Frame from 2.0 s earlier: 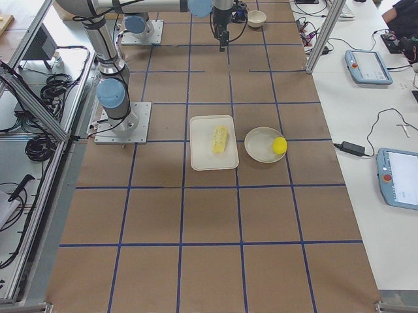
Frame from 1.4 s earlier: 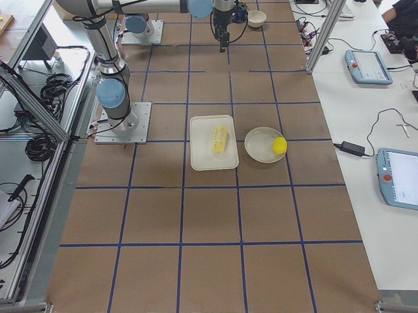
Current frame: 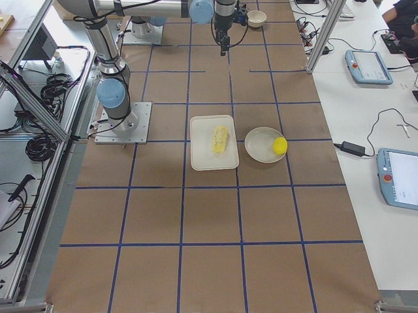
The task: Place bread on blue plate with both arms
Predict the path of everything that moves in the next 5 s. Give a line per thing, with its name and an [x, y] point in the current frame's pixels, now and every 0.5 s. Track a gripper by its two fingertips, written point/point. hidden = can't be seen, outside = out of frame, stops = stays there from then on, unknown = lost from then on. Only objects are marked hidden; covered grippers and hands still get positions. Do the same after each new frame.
yellow bread: [220, 139] [220, 139] [220, 139] [220, 139] [220, 139] [218, 140] [218, 138] [216, 127] [212, 108] [209, 87] [208, 77]
robot's right gripper: [218, 43]/[223, 56] [229, 73]/[237, 86] [228, 96]/[241, 107] [225, 114]/[241, 121] [216, 125]/[232, 132] [209, 131]/[224, 139] [212, 130]/[223, 136] [220, 125]/[222, 126] [215, 103]/[217, 104] [211, 81]/[213, 82] [210, 70]/[212, 72]

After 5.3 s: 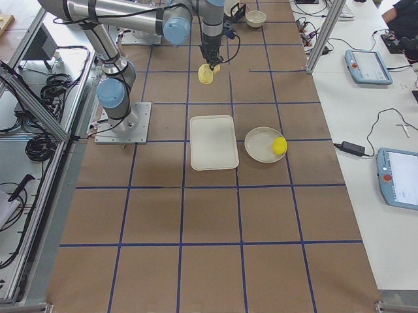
yellow bread: [207, 73] [210, 64] [212, 56] [221, 49] [229, 54] [232, 60] stops
blue plate: hidden hidden [234, 40] [231, 53] [230, 63] [230, 66] stops
robot's left gripper: outside [221, 8]/[222, 8] [228, 27]/[229, 27] [229, 46]/[229, 47] [229, 43]/[232, 45] [225, 14]/[231, 19] outside outside outside outside outside
robot's right gripper: [209, 68]/[211, 69] [208, 58]/[210, 59] [214, 51]/[216, 53] [224, 43]/[225, 45] [234, 53]/[235, 54] [233, 55]/[235, 56] [235, 49]/[240, 57] [235, 51]/[244, 60] [228, 58]/[238, 69] [219, 59]/[227, 71] [217, 61]/[225, 74]

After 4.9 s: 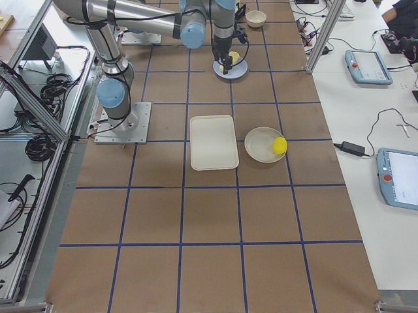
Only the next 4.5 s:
robot's right gripper: [217, 61]/[225, 73] [218, 62]/[226, 75] [217, 59]/[224, 72] [217, 50]/[223, 63] [219, 48]/[226, 61] [220, 48]/[227, 60] [220, 48]/[227, 60] [220, 47]/[227, 59] [217, 44]/[224, 56] [217, 45]/[224, 57]

